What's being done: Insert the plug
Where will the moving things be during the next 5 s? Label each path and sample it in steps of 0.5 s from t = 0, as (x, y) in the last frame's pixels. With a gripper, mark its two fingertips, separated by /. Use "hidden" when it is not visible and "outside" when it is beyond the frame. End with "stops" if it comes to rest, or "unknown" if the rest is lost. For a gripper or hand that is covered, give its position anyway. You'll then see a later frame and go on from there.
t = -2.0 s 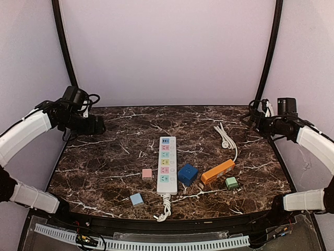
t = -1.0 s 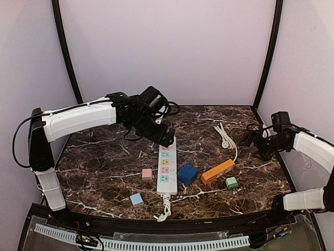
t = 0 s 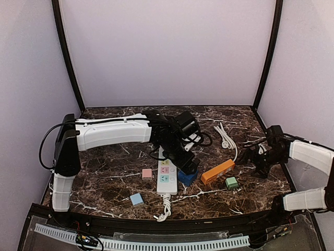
blue cube plug adapter: (187, 175) (188, 175) (187, 175) (187, 175) (187, 173) (188, 163) (173, 149) (156, 145) (162, 137) (171, 134) (179, 135)
robot's left gripper: (179, 160)/(194, 172) (177, 168)/(193, 179) (181, 170)/(194, 178) (181, 171)/(192, 179) (182, 170)/(193, 177) (183, 159)/(194, 166) (169, 147)/(182, 151) (149, 143)/(163, 146) (156, 137)/(168, 141) (165, 130)/(172, 141) (178, 126)/(182, 139)
robot's right gripper: (237, 163)/(251, 174) (237, 164)/(251, 175) (236, 163)/(251, 174) (235, 162)/(249, 172) (235, 162)/(249, 172) (237, 154)/(252, 163) (238, 142)/(252, 151) (238, 138)/(251, 148) (236, 134)/(249, 143) (232, 131)/(242, 141) (224, 133)/(232, 143)

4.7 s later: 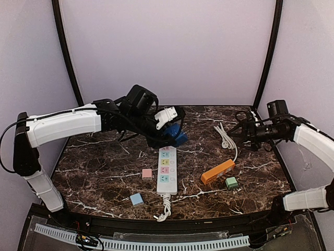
blue cube plug adapter: (176, 135) (182, 135) (188, 134) (194, 137) (198, 139) (200, 140) (201, 141) (202, 142) (202, 132) (202, 113) (203, 95)
robot's left gripper: (170, 130)/(175, 143) (181, 127)/(185, 139) (180, 129)/(184, 140) (188, 134)/(191, 146) (191, 133)/(194, 145) (193, 136)/(196, 148) (193, 138)/(197, 151) (194, 132)/(201, 152) (182, 118)/(192, 140) (167, 96)/(180, 115) (170, 81)/(179, 104)
robot's right gripper: (228, 134)/(237, 144) (221, 130)/(229, 139) (209, 125)/(217, 133) (199, 128)/(205, 137) (195, 131)/(202, 140) (197, 139)/(201, 145) (197, 141)/(202, 147) (198, 143)/(204, 148) (201, 131)/(206, 136) (203, 111)/(205, 118) (206, 89)/(202, 98)

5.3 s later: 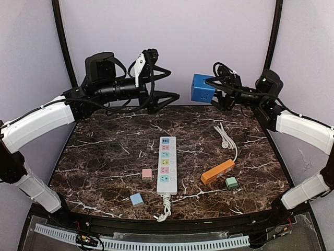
blue cube plug adapter: (203, 88) (202, 86) (202, 88) (200, 90) (197, 93) (195, 94) (195, 94) (189, 102) (178, 106) (172, 111) (167, 121)
robot's left gripper: (170, 74)/(178, 97) (178, 71)/(183, 93) (187, 76)/(190, 95) (191, 80)/(194, 99) (193, 83)/(196, 101) (194, 85)/(197, 103) (194, 88)/(197, 101) (190, 96)/(193, 109) (177, 101)/(179, 114) (170, 106)/(173, 119) (162, 113)/(165, 127)
robot's right gripper: (206, 82)/(202, 95) (206, 80)/(199, 94) (206, 82)/(199, 96) (204, 83)/(197, 98) (200, 87)/(194, 101) (198, 87)/(192, 101) (198, 86)/(192, 101) (195, 92)/(189, 109) (207, 91)/(204, 108) (210, 95)/(214, 109) (218, 101)/(226, 111)

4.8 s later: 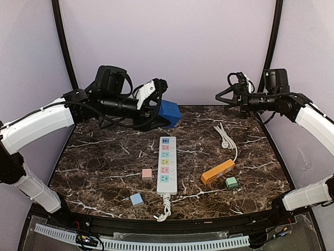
blue cube plug adapter: (169, 114) (164, 131) (163, 141) (163, 149) (164, 154) stops
robot's left gripper: (166, 108)/(169, 122) (162, 126)/(164, 139) (163, 134)/(163, 145) (163, 146)/(164, 155) (164, 149)/(164, 159) (164, 153)/(164, 162) stops
robot's right gripper: (216, 98)/(224, 109) (220, 106)/(229, 115) (219, 127)/(231, 135) (222, 135)/(235, 142) (223, 139)/(236, 146) (225, 143)/(238, 148) stops

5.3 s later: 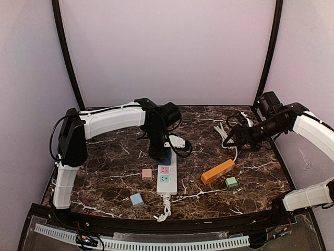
blue cube plug adapter: (163, 156) (162, 158) (162, 162) (161, 161) (161, 161) (162, 162) (162, 163) (162, 163) stops
white power strip: (167, 165) (166, 168) (166, 173) stops
robot's left gripper: (163, 152)/(161, 163) (163, 156)/(161, 166) (162, 159)/(160, 170) (160, 158)/(159, 167) (161, 157)/(160, 167) (163, 158)/(161, 168) (163, 159)/(161, 169) (163, 160)/(162, 170) (163, 160)/(162, 170) (161, 159)/(160, 170) (160, 160)/(159, 171)

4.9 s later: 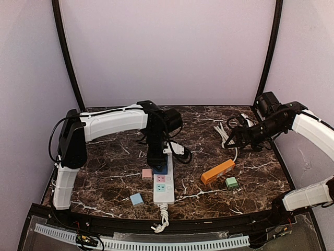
blue cube plug adapter: (160, 165) (160, 165) (161, 166) (161, 166) (161, 164) (160, 154) (159, 151) (159, 147) stops
white power strip: (163, 174) (163, 174) (163, 174) (164, 173) (164, 171) (163, 160) (163, 157) (162, 154) stops
robot's left gripper: (160, 160)/(159, 170) (161, 160)/(160, 171) (160, 161)/(160, 171) (160, 162)/(161, 173) (160, 160)/(161, 171) (156, 148)/(159, 158) (156, 141)/(162, 157) (156, 127)/(164, 144) (138, 97)/(151, 115) (107, 119)/(127, 131) (110, 149)/(126, 154)
robot's right gripper: (225, 146)/(240, 151) (225, 147)/(240, 151) (225, 149)/(239, 153) (224, 149)/(239, 155) (223, 148)/(240, 154) (222, 146)/(238, 153) (222, 146)/(239, 153) (222, 140)/(238, 146) (224, 135)/(241, 140) (227, 135)/(244, 144) (228, 139)/(244, 151)

